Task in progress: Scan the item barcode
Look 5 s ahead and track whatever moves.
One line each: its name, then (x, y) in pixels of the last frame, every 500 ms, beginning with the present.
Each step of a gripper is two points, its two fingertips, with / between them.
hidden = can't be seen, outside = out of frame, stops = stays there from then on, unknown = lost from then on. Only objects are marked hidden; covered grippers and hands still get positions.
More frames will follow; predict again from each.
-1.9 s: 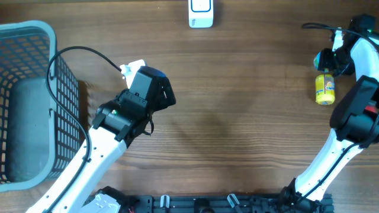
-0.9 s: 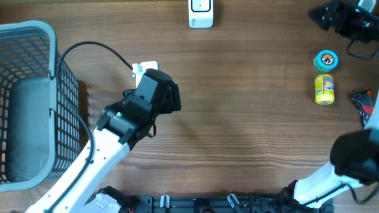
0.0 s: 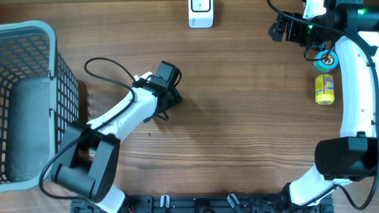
small red and white packet: hidden hidden hidden hidden hidden (173, 46) hidden (223, 66) (227, 76) (210, 83) (197, 106)
robot's left gripper: (147, 112)/(170, 98) (141, 109)/(164, 96) (140, 104)/(160, 94) (145, 97)/(156, 91) (146, 91)/(158, 87) (163, 47)/(179, 46) (185, 45)/(200, 48) (213, 62)/(226, 70) (216, 71)/(231, 84) (208, 78)/(219, 93) (199, 105)/(196, 123)
robot's right gripper: (270, 32)/(298, 39) (270, 32)/(299, 40) (270, 33)/(299, 41) (270, 33)/(299, 41) (271, 31)/(300, 39) (273, 31)/(302, 39) (268, 42)/(295, 49) (267, 43)/(294, 48) (270, 41)/(298, 45) stops

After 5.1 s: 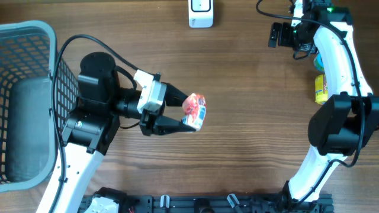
small red and white packet: (194, 112) (198, 121) (198, 118) (191, 66) (178, 42) (178, 26) (190, 17) (198, 13) (202, 12) (203, 8) (203, 7)
robot's left gripper: (199, 108)/(196, 126) (204, 115)/(198, 134) (205, 111)/(199, 132) (191, 64)/(196, 71) (178, 47)/(185, 44) (174, 29)/(183, 26) (189, 22)/(197, 16) (204, 6)/outside (208, 18)/(208, 8) (211, 7)/outside (207, 7)/outside

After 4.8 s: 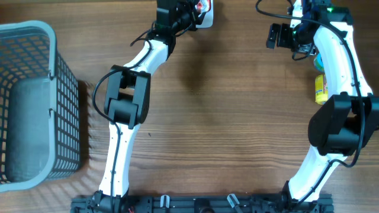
small red and white packet: (203, 7) (203, 8) (201, 5) (211, 13) (204, 34) (214, 37) hidden (198, 92) (210, 102) (221, 114) (221, 117)
robot's left gripper: (207, 7)/outside (207, 8)/outside outside (210, 21)/(212, 14) (204, 40)/(213, 38) (216, 51)/(225, 53) (197, 64)/(205, 66) (188, 82)/(200, 87) (204, 108)/(216, 113) (209, 109)/(232, 117) (152, 101)/(182, 106)
robot's right gripper: (267, 43)/(295, 49) (267, 44)/(295, 50) (267, 45)/(295, 51) (267, 50)/(294, 56) (267, 48)/(294, 54) (267, 52)/(294, 57) (288, 50)/(315, 61) (291, 52)/(317, 64) (282, 58)/(306, 73) (280, 55)/(303, 69) (256, 72)/(281, 84)

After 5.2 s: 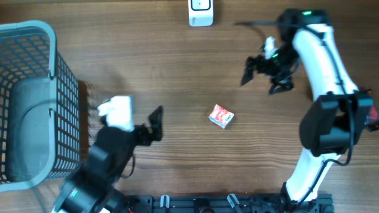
small red and white packet: (221, 117) (215, 116) (203, 114) (205, 115) (223, 110) (275, 93) (327, 75) (356, 70) (346, 83) (346, 83) hidden
robot's left gripper: (126, 107)/(159, 107) (104, 121)/(137, 117) (105, 121)/(138, 118) (106, 121)/(138, 118) (106, 121)/(138, 118) (106, 121)/(138, 118) (83, 115)/(120, 109) (47, 129)/(89, 121) (19, 169)/(62, 150) (6, 196)/(55, 168) outside
robot's right gripper: (241, 86)/(268, 94) (213, 118)/(238, 129) (200, 114)/(223, 127) (207, 118)/(213, 121) (208, 113)/(211, 114) (230, 67)/(233, 68) (337, 51)/(341, 54) (362, 67)/(367, 72) (345, 72)/(364, 91) (336, 21)/(363, 38) (284, 62)/(325, 65)

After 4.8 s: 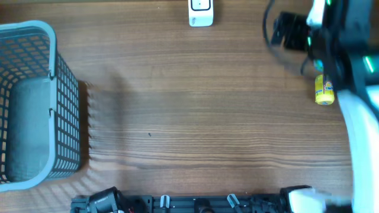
robot's left gripper: outside outside outside/(69, 209) outside/(76, 205) outside/(76, 205) outside/(77, 205) outside/(77, 205) outside/(83, 205) outside/(96, 208) (60, 149)/(102, 148) (108, 104)/(144, 117)
robot's right gripper: (277, 25)/(313, 30) (307, 127)/(340, 133) (288, 88)/(331, 87) (247, 79)/(285, 71) (274, 114)/(318, 100) (325, 121)/(369, 123) (320, 129)/(365, 133) stops

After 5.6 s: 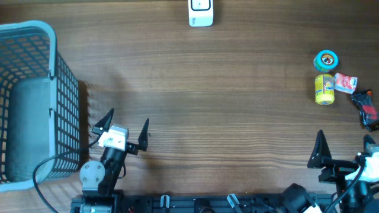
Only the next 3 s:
robot's right gripper: (320, 130)/(365, 134) (320, 130)/(365, 134) (338, 115)/outside (298, 102)/(339, 101) (279, 108)/(312, 108) stops

